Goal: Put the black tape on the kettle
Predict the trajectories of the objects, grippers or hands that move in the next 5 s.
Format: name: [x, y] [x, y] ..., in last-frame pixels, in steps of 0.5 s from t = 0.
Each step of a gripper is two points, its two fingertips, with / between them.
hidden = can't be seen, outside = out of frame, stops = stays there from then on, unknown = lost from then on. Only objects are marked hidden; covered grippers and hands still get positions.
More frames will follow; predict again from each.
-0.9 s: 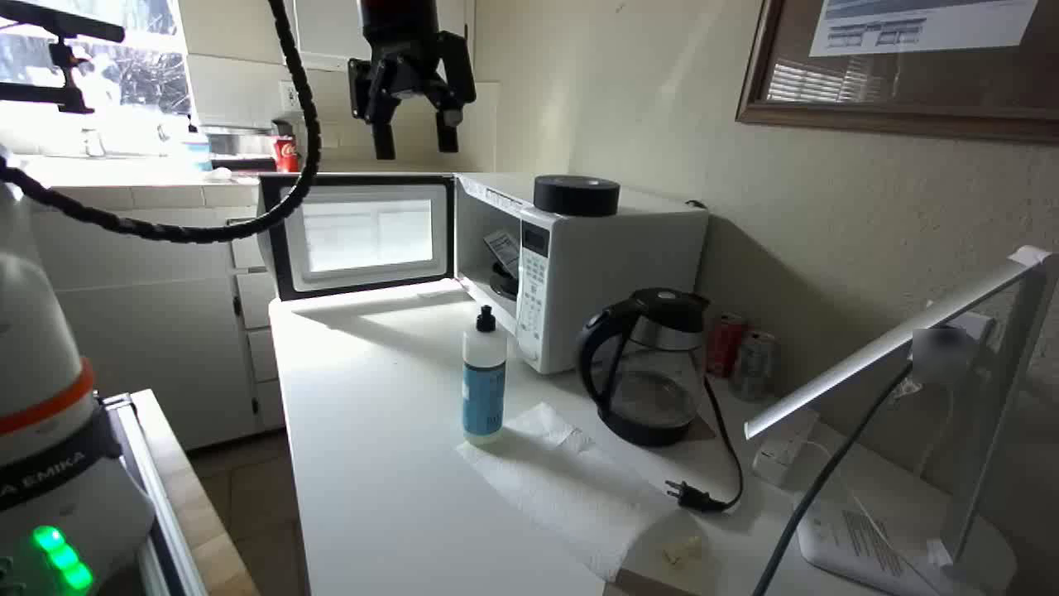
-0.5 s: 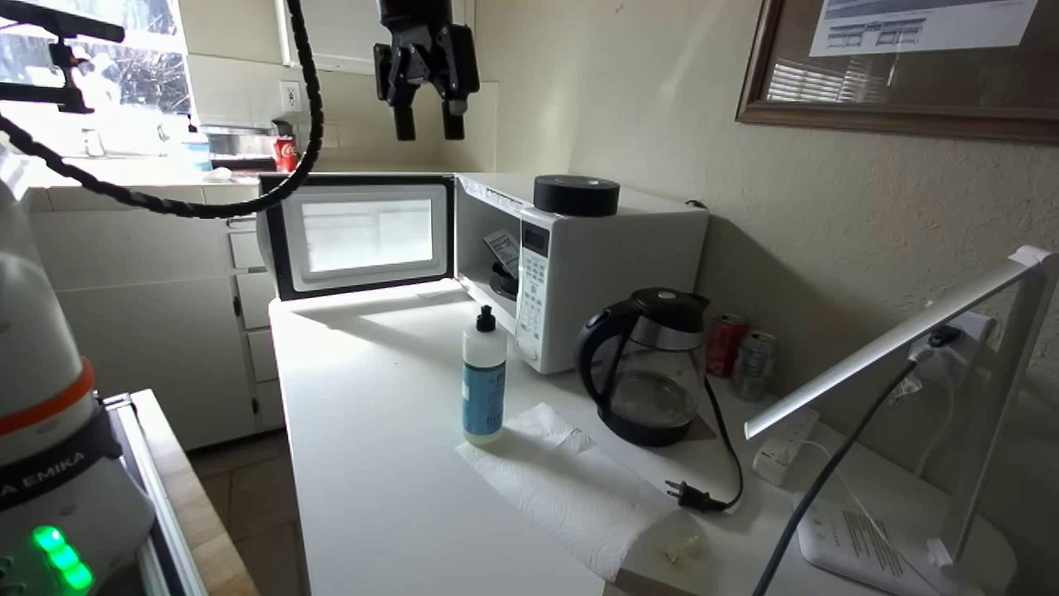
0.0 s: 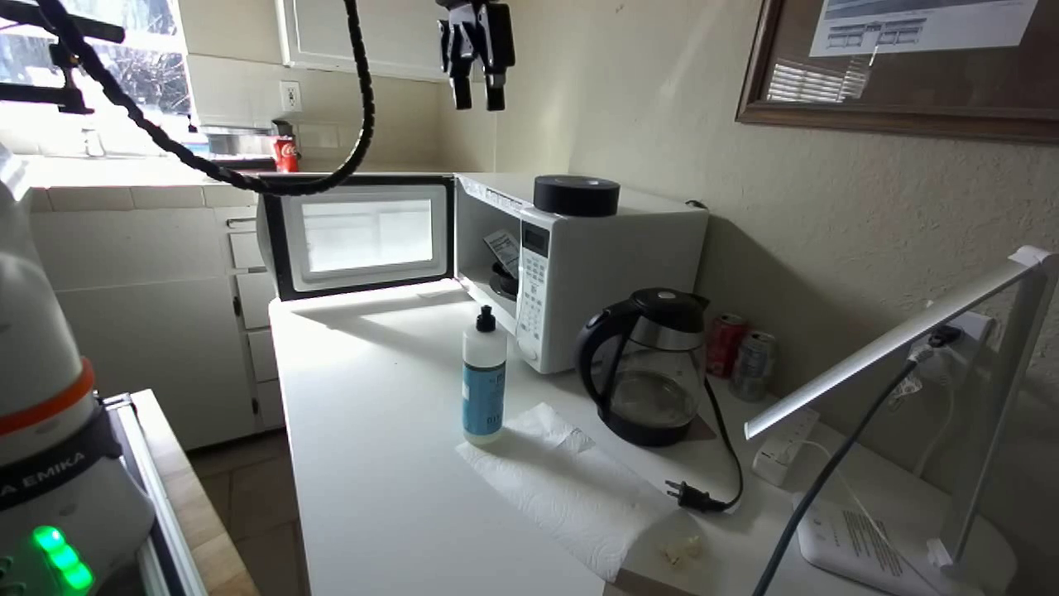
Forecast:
black tape roll: [576, 195] [576, 195] [576, 195] [576, 195] [576, 195] [576, 195] [576, 195] [576, 195] [573, 195] [595, 208] [625, 225]
gripper: [497, 111]/[466, 110] [500, 112]/[471, 112] [564, 165]/[551, 151] [586, 181]/[584, 165] [575, 179]/[576, 170] [569, 192]/[571, 182] [571, 188]/[574, 177] [570, 203]/[573, 192] [570, 208]/[572, 202] [583, 203]/[586, 197] [623, 209]/[633, 202]

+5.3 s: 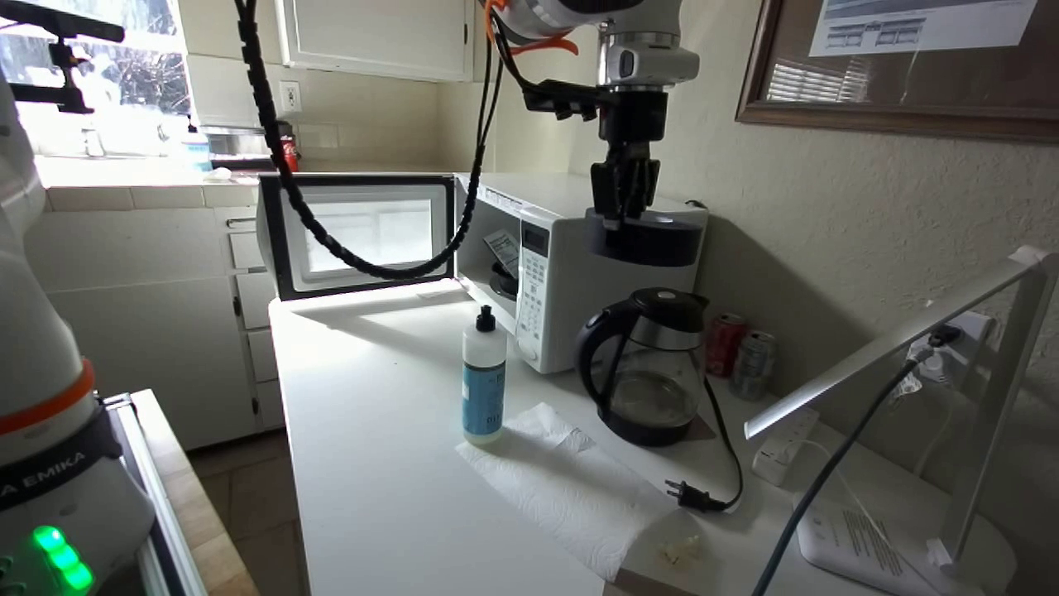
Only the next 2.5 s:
black tape roll: [645, 237] [654, 253] [663, 270] [668, 282] stops
gripper: [616, 248]/[630, 242] [630, 281]/[643, 273] [641, 286]/[654, 278] [642, 295]/[655, 288] [649, 269]/[675, 253] [641, 175]/[654, 162]

